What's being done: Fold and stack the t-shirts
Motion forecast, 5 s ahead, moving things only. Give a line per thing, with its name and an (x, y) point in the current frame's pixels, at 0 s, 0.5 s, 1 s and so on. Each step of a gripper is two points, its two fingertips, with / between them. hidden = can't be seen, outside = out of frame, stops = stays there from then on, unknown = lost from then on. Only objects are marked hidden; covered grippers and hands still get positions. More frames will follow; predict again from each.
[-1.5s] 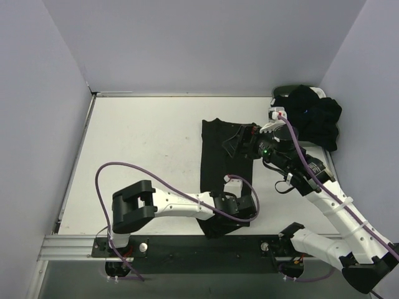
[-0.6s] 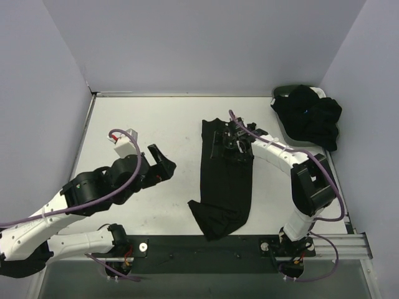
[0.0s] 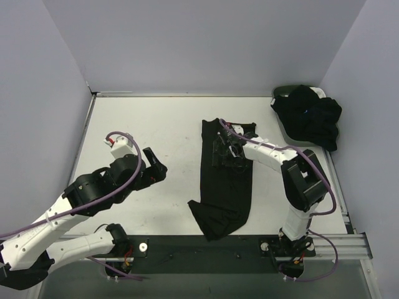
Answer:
black t-shirt: (226, 177) (216, 169) (208, 160) (204, 152) stops
left gripper: (147, 149)/(165, 169) (144, 144)/(161, 166) (143, 140)/(158, 163) (147, 143)/(161, 166) (167, 169)/(176, 190) (184, 181)/(192, 199) (193, 190)/(199, 202) (193, 197)/(197, 204) (192, 201)/(195, 205) (189, 203)/(191, 207) (188, 203)/(190, 207)
right gripper: (216, 140)/(213, 165) (204, 126)/(202, 149) (195, 112)/(193, 133) (201, 102)/(196, 124) (231, 115)/(225, 143) (245, 149)/(238, 177) (247, 161)/(240, 189) (245, 167)/(238, 194) (237, 175)/(233, 202) (232, 177)/(227, 202) (229, 182)/(225, 205)

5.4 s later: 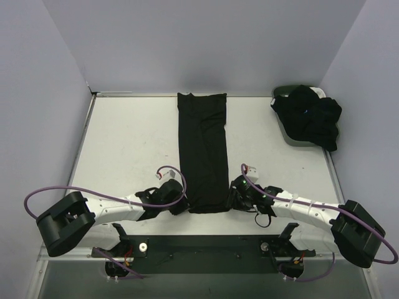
black t-shirt: (203, 153) (203, 153) (203, 154) (200, 157) (200, 154) (200, 146) (201, 142) (201, 139) (201, 138) stops
left gripper: (188, 203)/(190, 207) (187, 203)/(189, 207) (185, 204)/(187, 208) (180, 207)/(182, 210) (180, 202)/(182, 206) (179, 185)/(181, 189) (184, 168)/(186, 172) (183, 154)/(185, 157) (185, 148)/(186, 152) (181, 138)/(182, 144) (177, 118)/(187, 136)
right gripper: (231, 189)/(228, 206) (226, 191)/(223, 206) (225, 200)/(224, 206) (223, 203)/(222, 208) (221, 198)/(220, 203) (222, 182)/(221, 187) (222, 165)/(220, 170) (220, 149)/(219, 154) (220, 144)/(218, 148) (217, 137)/(216, 144) (214, 118)/(209, 139)

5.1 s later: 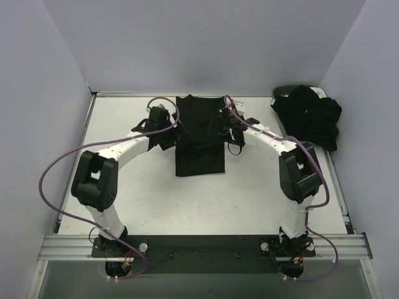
left gripper: (176, 115)/(188, 135) (177, 148)/(192, 169) (180, 151)/(198, 166) (184, 151)/(203, 168) (184, 153)/(202, 171) (185, 154)/(202, 172) (186, 151)/(204, 170) (187, 149)/(206, 168) (181, 139)/(200, 159) (168, 130)/(184, 152) (166, 136)/(180, 159)
right gripper: (213, 115)/(208, 138) (211, 120)/(205, 144) (204, 120)/(197, 146) (202, 118)/(193, 145) (196, 123)/(187, 148) (190, 123)/(183, 147) (195, 115)/(188, 140) (200, 108)/(193, 132) (206, 106)/(200, 130) (212, 110)/(207, 132) (215, 114)/(210, 136)

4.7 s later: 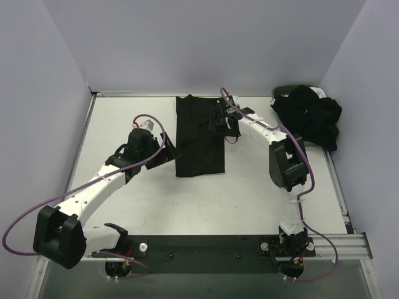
black t-shirt: (200, 136) (200, 136) (200, 136) (200, 136) (200, 136) (200, 136) (200, 138) (199, 138) (199, 138) (198, 140) (195, 148)
left gripper: (165, 133)/(180, 156) (166, 139)/(181, 162) (169, 149)/(182, 171) (172, 155)/(185, 174) (173, 158)/(186, 172) (177, 165)/(182, 172) (176, 169)/(179, 174) (176, 171)/(178, 175) (176, 171)/(178, 175) (175, 174)/(178, 178) (175, 182)/(177, 187)
right gripper: (214, 109)/(209, 131) (216, 119)/(211, 141) (224, 138)/(220, 163) (230, 150)/(224, 175) (230, 153)/(224, 178) (231, 155)/(224, 180) (227, 152)/(223, 176) (223, 157)/(221, 174) (222, 166)/(220, 174) (220, 170)/(218, 175) (217, 179)/(216, 184)

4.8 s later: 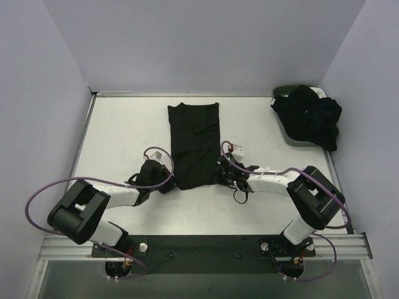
black t-shirt: (195, 146) (196, 152) (196, 159) (197, 155) (197, 149) (198, 149) (197, 144) (196, 141) (196, 141) (196, 141) (195, 147)
left gripper: (176, 181)/(178, 186) (173, 184)/(175, 188) (170, 187)/(172, 191) (171, 174)/(173, 178) (171, 150)/(173, 154) (175, 141)/(177, 144) (177, 129)/(179, 132) (182, 116)/(188, 124) (192, 103)/(206, 120) (202, 112)/(214, 131) (199, 122)/(213, 139)
right gripper: (217, 177)/(216, 182) (218, 182)/(217, 187) (220, 186)/(218, 191) (221, 172)/(220, 177) (222, 149)/(221, 154) (220, 136)/(218, 140) (216, 121)/(214, 125) (217, 107)/(214, 117) (226, 94)/(219, 115) (244, 89)/(235, 114) (245, 102)/(236, 127)

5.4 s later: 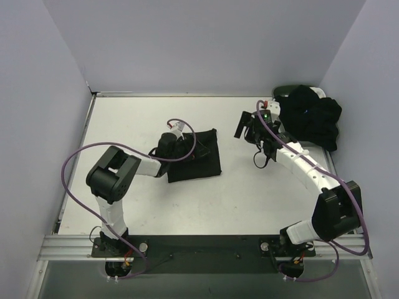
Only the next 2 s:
black t-shirt: (193, 156) (201, 173) stops
left gripper: (195, 137)/(209, 153) (205, 147)/(219, 166) (203, 120)/(216, 141) (171, 118)/(185, 135) (160, 130)/(173, 146)
right gripper: (244, 111)/(236, 137) (237, 116)/(230, 142) (242, 114)/(234, 142) (241, 118)/(234, 146) (241, 125)/(234, 153)

